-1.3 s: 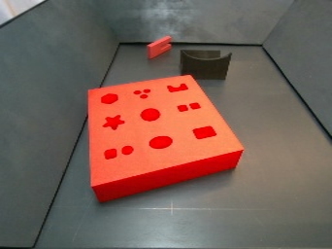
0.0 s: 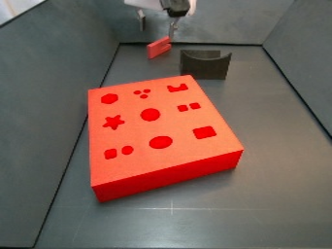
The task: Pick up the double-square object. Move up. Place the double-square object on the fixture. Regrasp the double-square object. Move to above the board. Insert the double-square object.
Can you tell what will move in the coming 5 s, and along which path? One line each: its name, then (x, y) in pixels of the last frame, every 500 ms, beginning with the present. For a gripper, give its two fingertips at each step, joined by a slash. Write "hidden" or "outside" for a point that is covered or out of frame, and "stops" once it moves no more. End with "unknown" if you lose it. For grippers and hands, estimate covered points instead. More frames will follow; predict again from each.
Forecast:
red double-square peg: (159, 47) (159, 48) (159, 48) (158, 48) (160, 46) (159, 36) (160, 22) (159, 8) (159, 0) (173, 0) (189, 0)
gripper: (171, 37)/(146, 32) (168, 50)/(145, 43) (162, 56)/(149, 51) (160, 55)/(150, 51) (161, 54)/(152, 50) (162, 43)/(152, 39) (162, 30)/(152, 27) (162, 12)/(151, 9) outside outside outside

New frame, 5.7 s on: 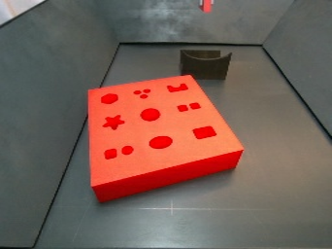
red double-square peg: (206, 3) (208, 6) (207, 10) (205, 22) (205, 43) (205, 51) stops
gripper: (216, 5)/(200, 6) (220, 6)/(203, 8) (220, 6)/(203, 7) (217, 21)/(201, 21) (215, 46)/(201, 46) (216, 51)/(202, 51) (227, 43)/(195, 43) (232, 18)/(198, 18) (239, 0)/outside (239, 2)/outside (237, 3)/outside

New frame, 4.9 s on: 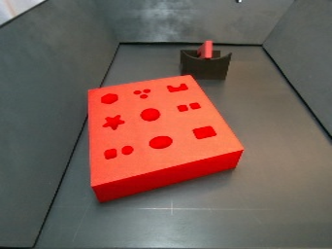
red double-square peg: (205, 53) (205, 53) (205, 53) (205, 53) (205, 53) (205, 53) (205, 53) (205, 53) (210, 36) hidden hidden
gripper: (237, 3)/outside (236, 1)/outside outside outside outside (223, 25)/(190, 24) (219, 45)/(189, 46) (213, 55)/(196, 56) (217, 37)/(203, 39) (226, 9)/(211, 11) outside

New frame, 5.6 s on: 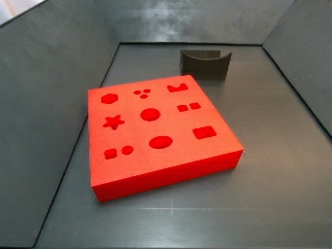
red double-square peg: hidden hidden hidden hidden (165, 0) (177, 15) (179, 42) (188, 64) (198, 64) (190, 69) (196, 78)
gripper: outside outside outside outside outside outside (192, 38)/(172, 31) (196, 65)/(182, 57) (207, 65)/(197, 57) (195, 69)/(186, 60) (198, 81)/(190, 71)

